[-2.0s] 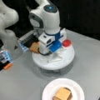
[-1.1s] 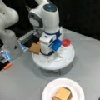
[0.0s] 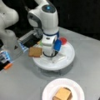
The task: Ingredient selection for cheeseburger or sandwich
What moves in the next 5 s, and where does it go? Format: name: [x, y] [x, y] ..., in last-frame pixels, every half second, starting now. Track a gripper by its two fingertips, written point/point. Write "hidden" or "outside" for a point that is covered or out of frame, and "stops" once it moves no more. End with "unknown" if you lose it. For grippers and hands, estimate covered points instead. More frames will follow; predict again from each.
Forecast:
brown bread slice: [35, 52] [35, 54] [35, 55] [36, 56] [36, 57] [37, 58] stops
red tomato slice: [62, 41] [60, 40] [59, 40] [58, 40] [56, 40] hidden hidden hidden hidden hidden hidden
green lettuce leaf: [44, 43] [42, 44] [41, 44] [40, 45] [39, 46] [38, 47] stops
gripper: [52, 55]/[55, 47] [52, 57]/[54, 48] [52, 57]/[54, 48] [53, 57]/[54, 48] [53, 56]/[53, 47] [54, 57]/[52, 48] [55, 58]/[53, 49] stops

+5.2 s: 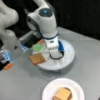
brown bread slice: [37, 59] [37, 59] [37, 59] [37, 59] [37, 59] [37, 59] [37, 59] [39, 61] stops
green lettuce leaf: [37, 47] [37, 47] [37, 47] [37, 47] [37, 47] [37, 47] [37, 48] [36, 50] stops
gripper: [55, 58]/[53, 49] [55, 58]/[53, 49] [55, 58]/[53, 49] [55, 58]/[53, 49] [55, 58]/[53, 49] [55, 58]/[53, 49] [55, 58]/[53, 49] [56, 56]/[51, 48] [55, 55]/[50, 47] [53, 52]/[48, 44] [51, 50]/[48, 41]

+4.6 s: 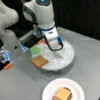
gripper: [52, 51]/[48, 42] [50, 50]/[47, 41] [44, 53]/[45, 42] [41, 51]/[45, 41] [36, 52]/[42, 41] [29, 56]/[36, 44] [25, 60]/[33, 48] [25, 62]/[33, 50] [27, 64]/[34, 52] [30, 67]/[37, 55] [32, 69]/[38, 57]

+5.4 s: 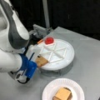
brown bread slice: [39, 61] [39, 61] [39, 61] [39, 61] [39, 61] [39, 61] [39, 61] [39, 61] [39, 61] [39, 60] [39, 59]
gripper: [33, 68]/[39, 57] [34, 68]/[40, 57] [35, 67]/[41, 55] [35, 67]/[40, 55] [36, 66]/[41, 55] [37, 67]/[41, 55] [36, 66]/[40, 55] [36, 66]/[40, 54] [36, 64]/[40, 56] [38, 61]/[38, 59] [38, 61]/[39, 59]

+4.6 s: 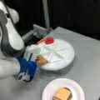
brown bread slice: [39, 60] [39, 59] [43, 56] [48, 59] [53, 69] [56, 78] [59, 87] [62, 93] [64, 94] [63, 95] [62, 96]
gripper: [38, 61]/[38, 59] [38, 60]/[39, 59] [40, 55]/[41, 54] [46, 58]/[46, 56] [50, 69]/[51, 68] [54, 79]/[55, 77] [58, 88]/[58, 87] [59, 93]/[59, 91] [61, 94]/[61, 92] [61, 94]/[61, 93] [59, 96]/[60, 94]

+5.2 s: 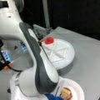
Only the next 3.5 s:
gripper: [59, 96]/[60, 94] [60, 96]/[60, 94] [58, 98]/[62, 90] outside/[62, 88] outside/[61, 90] outside/[61, 86] [55, 98]/[64, 81] [53, 83]/[63, 69]

